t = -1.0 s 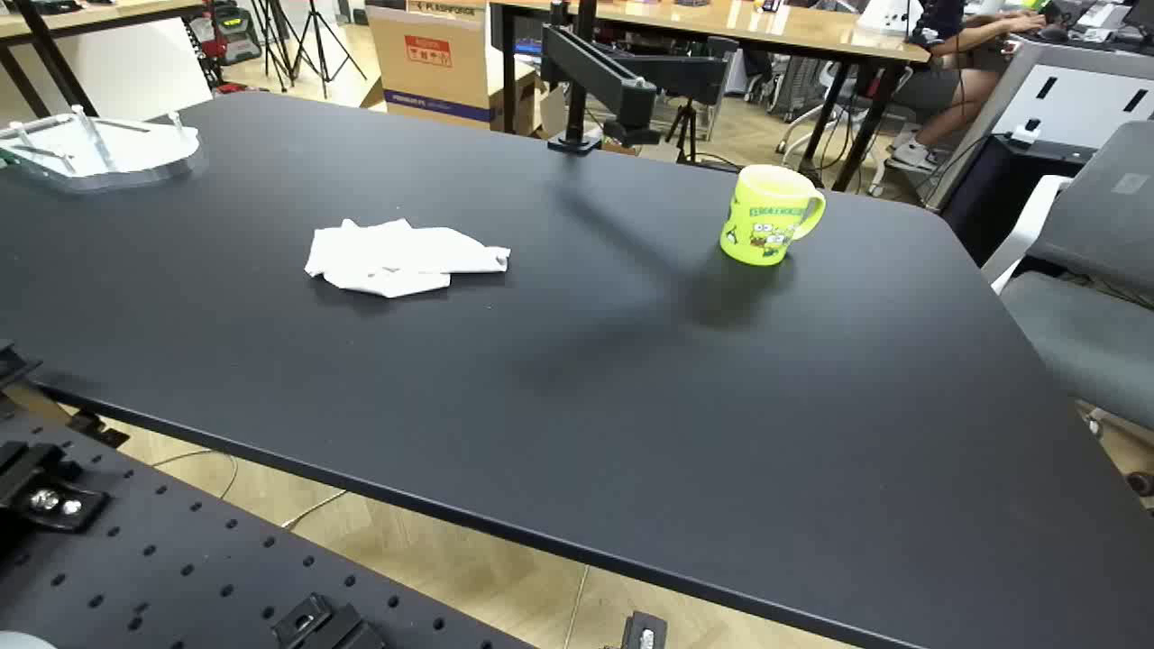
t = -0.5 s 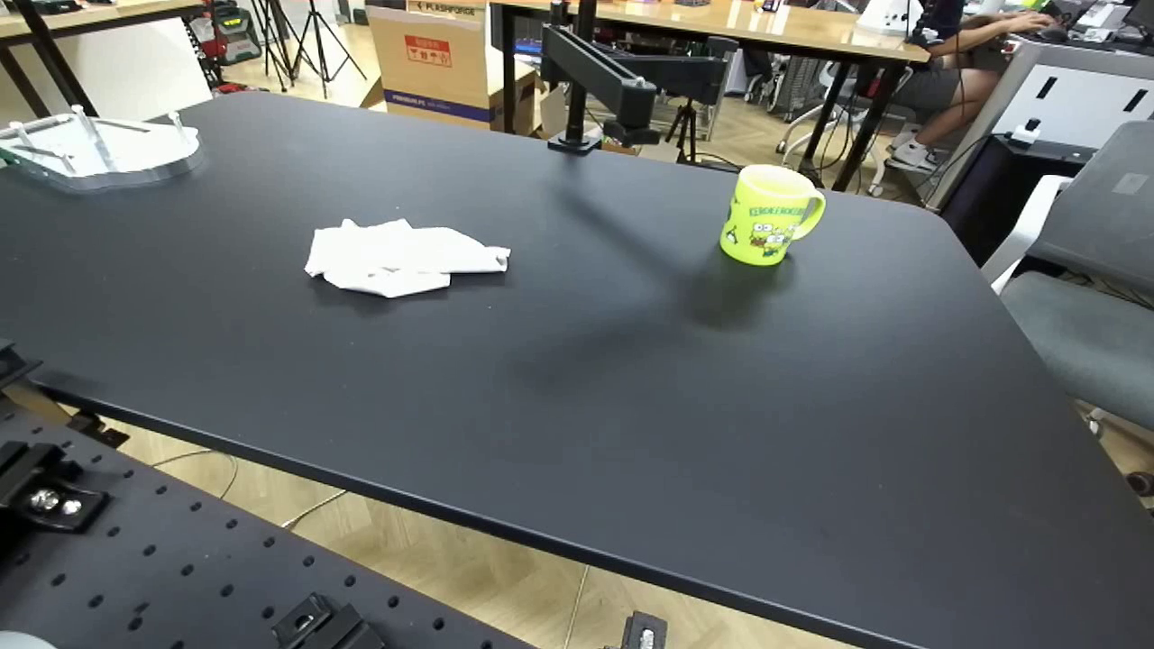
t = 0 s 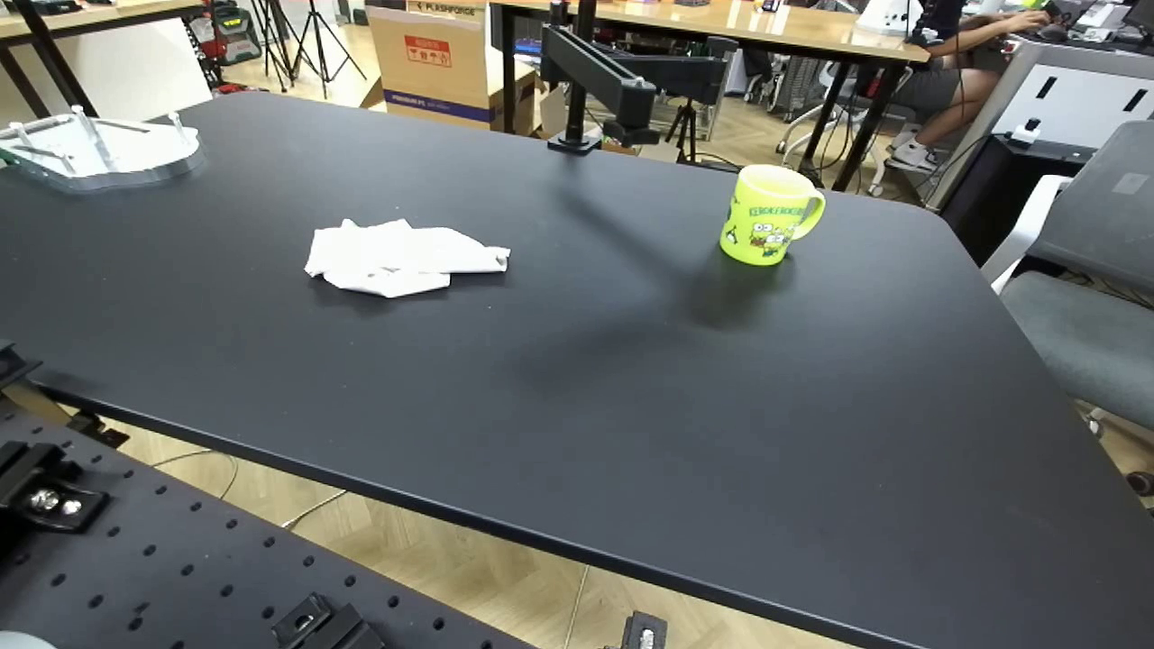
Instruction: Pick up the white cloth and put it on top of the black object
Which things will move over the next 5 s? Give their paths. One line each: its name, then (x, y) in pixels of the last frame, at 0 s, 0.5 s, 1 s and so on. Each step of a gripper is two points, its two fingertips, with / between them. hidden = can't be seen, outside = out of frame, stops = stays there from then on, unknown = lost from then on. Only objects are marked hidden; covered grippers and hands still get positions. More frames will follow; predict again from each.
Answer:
white cloth: (398, 258) (398, 258) (398, 258) (398, 258) (398, 258) (398, 258) (401, 257) (409, 256) (415, 247) (417, 201) (459, 103)
gripper: outside (608, 34)/(491, 47) (447, 113)/(343, 121) (444, 129)/(343, 134) (403, 194)/(325, 182) (412, 205)/(348, 189) (401, 254)/(345, 235) (389, 279)/(355, 265) (373, 257)/(365, 254) (374, 220)/(367, 216) (411, 121)/(402, 119)

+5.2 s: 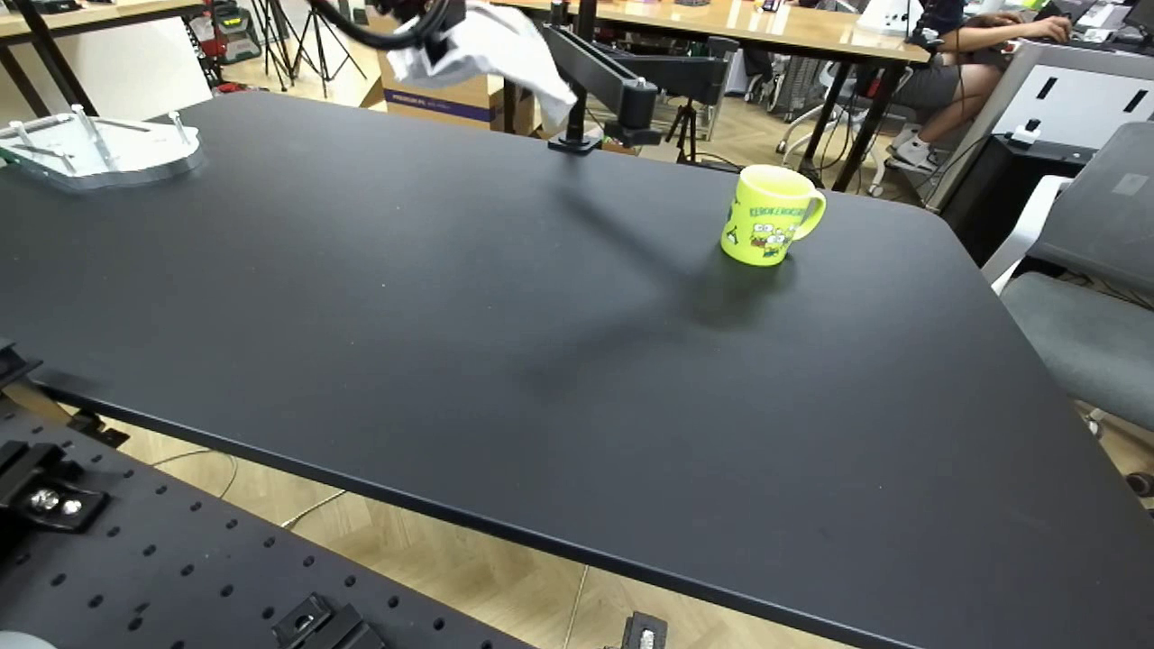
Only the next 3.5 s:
white cloth: (483, 54) hidden (696, 16) (671, 34) (637, 59) (618, 73) stops
gripper: (442, 60)/(433, 58) outside outside (587, 15)/(577, 13) (579, 74)/(569, 72) (592, 67)/(545, 59) outside outside

